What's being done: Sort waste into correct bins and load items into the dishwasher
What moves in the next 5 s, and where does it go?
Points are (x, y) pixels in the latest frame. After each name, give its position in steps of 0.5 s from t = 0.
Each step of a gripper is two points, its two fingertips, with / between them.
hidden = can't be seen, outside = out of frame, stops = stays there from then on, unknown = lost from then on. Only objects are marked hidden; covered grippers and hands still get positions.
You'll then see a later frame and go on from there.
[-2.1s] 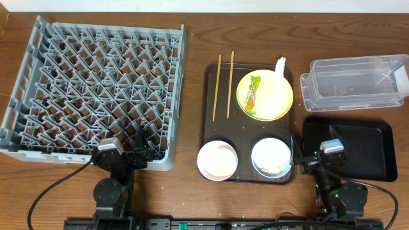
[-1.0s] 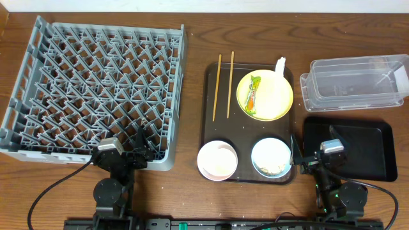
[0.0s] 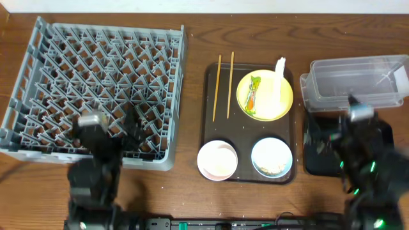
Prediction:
white paper napkin: (278, 83) (278, 83) (278, 83) (298, 77) (349, 62) (356, 76) (351, 98) stops
green and orange snack wrapper: (252, 95) (252, 95) (252, 95) (252, 95) (252, 95) (252, 95) (252, 95) (279, 92) (306, 89) (333, 86) (332, 86)
robot's left gripper: (101, 106)/(133, 102) (122, 80)/(153, 79) (125, 86)/(155, 85) (125, 88)/(156, 87) (125, 88)/(156, 87) (125, 88)/(156, 87) (125, 88)/(156, 87) (125, 88)/(156, 87) (125, 88)/(156, 87) (126, 92)/(156, 91) (126, 92)/(156, 91)
robot's right gripper: (304, 106)/(345, 96) (285, 75)/(315, 72) (263, 88)/(286, 90) (274, 98)/(274, 98) (335, 66)/(335, 66) (344, 70)/(355, 87) (267, 70)/(284, 73) (247, 94)/(258, 95) (287, 72)/(287, 72) (339, 79)/(342, 83) (344, 65)/(353, 74)

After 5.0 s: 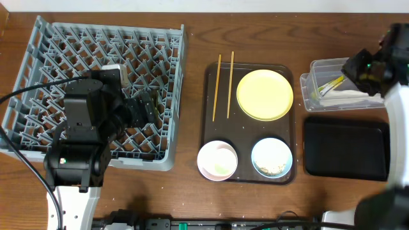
white cup: (220, 162) (220, 162) (220, 163) (220, 164) (220, 164) (226, 159) (231, 141) (238, 74) (221, 86) (216, 85) (185, 90)
robot's left gripper: (126, 92)/(156, 91) (118, 90)/(150, 87) (117, 101)/(148, 96) (119, 102)/(150, 97) (119, 102)/(150, 97) (119, 102)/(149, 97) (123, 99)/(153, 95) (168, 73)/(187, 74) (211, 80)/(217, 90) (220, 88)/(224, 98) (177, 81)/(188, 76)
robot's right gripper: (344, 65)/(353, 74) (255, 111)/(268, 108) (232, 154)/(238, 150) (234, 150)/(243, 145) (229, 160)/(238, 151) (234, 155)/(235, 154) (241, 136)/(241, 136) (248, 69)/(248, 69) (228, 80)/(228, 80) (222, 83)/(222, 83) (241, 81)/(255, 78)

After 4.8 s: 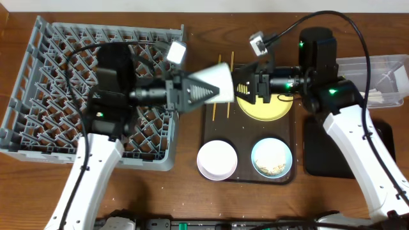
white cup: (213, 84) (144, 98) (99, 126) (106, 138) (114, 141) stops
light blue bowl: (272, 158) (272, 158) (272, 158) (272, 158) (272, 158) (272, 158) (270, 155) (277, 143) (298, 115) (323, 122) (329, 123)
rice and food scraps: (272, 162) (272, 162) (272, 162) (272, 162) (272, 162) (272, 162) (269, 159) (276, 146) (299, 122) (325, 138) (328, 148)
robot's left gripper: (209, 80)/(215, 87) (137, 105)/(154, 92) (87, 133)/(106, 115) (98, 145)/(116, 128) (102, 144)/(124, 123) (119, 102)/(147, 94) (123, 101)/(152, 96) stops
robot's right gripper: (225, 85)/(232, 77) (249, 92)/(268, 90) (246, 96)/(268, 93) (246, 96)/(268, 93) (246, 97)/(268, 94) (244, 127)/(261, 126) (247, 148)/(257, 150) (256, 144)/(256, 144) (288, 108)/(288, 108) (320, 116)/(320, 116) (326, 118)/(326, 118)

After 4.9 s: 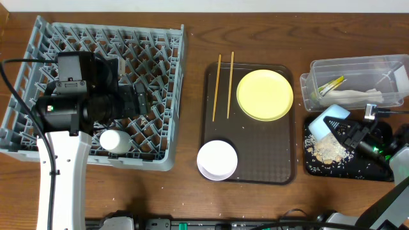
light blue bowl: (328, 123) (330, 122) (330, 124) (324, 126) (310, 127) (293, 135) (277, 143) (273, 144) stops
robot's left gripper: (123, 100)/(152, 96) (123, 100)/(152, 96) (122, 98)/(151, 94) (122, 99)/(151, 95) (122, 96)/(151, 92) (122, 96)/(151, 92) (130, 95)/(159, 93) (166, 88)/(189, 91) (209, 94)/(227, 99) (211, 83)/(225, 87) (215, 86)/(222, 88)
robot's right gripper: (325, 118)/(325, 118) (329, 116)/(329, 116) (329, 116)/(329, 116) (317, 128)/(317, 128) (275, 134)/(275, 134) (255, 151)/(260, 150) (270, 103)/(290, 104) (278, 97)/(298, 99) stops

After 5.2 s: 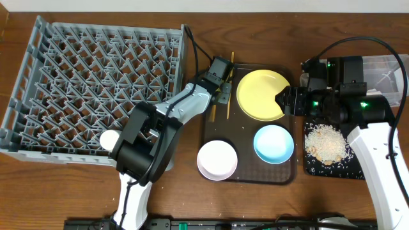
wooden chopstick: (217, 88) (205, 77) (173, 82) (170, 90) (171, 93) stops
wooden chopstick: (230, 85) (230, 85) (230, 85) (230, 85) (230, 85) (229, 85) (225, 84) (217, 83) (195, 88) (173, 93) (172, 94)
robot's left gripper: (217, 87)/(219, 88) (207, 72)/(209, 72) (164, 81)/(165, 82) (161, 82)/(174, 85) (207, 68)/(219, 71) (224, 88)/(234, 92) (225, 91)/(226, 91) (211, 78)/(213, 79) (166, 89)/(168, 89) (165, 89)/(183, 91) (213, 99)/(230, 106)

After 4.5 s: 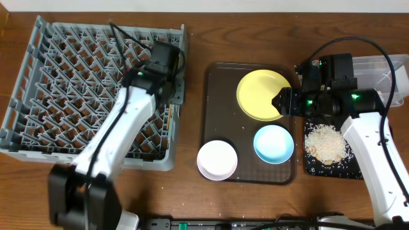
light blue bowl: (273, 144) (273, 144) (273, 144) (257, 134) (197, 73) (139, 41) (146, 45) (152, 50) (157, 56) (158, 62) (158, 69)
robot's left gripper: (165, 89)/(183, 91) (213, 99)/(230, 106) (252, 125)/(265, 135) (253, 137)/(253, 137) (159, 54)/(160, 54) (125, 41)/(126, 41) (129, 46)/(130, 46) (137, 49)/(142, 52) (153, 54)/(155, 56) (156, 57)/(163, 62) (182, 75)/(194, 81)
robot's right gripper: (274, 101)/(291, 103) (277, 98)/(296, 103) (303, 97)/(321, 108) stops

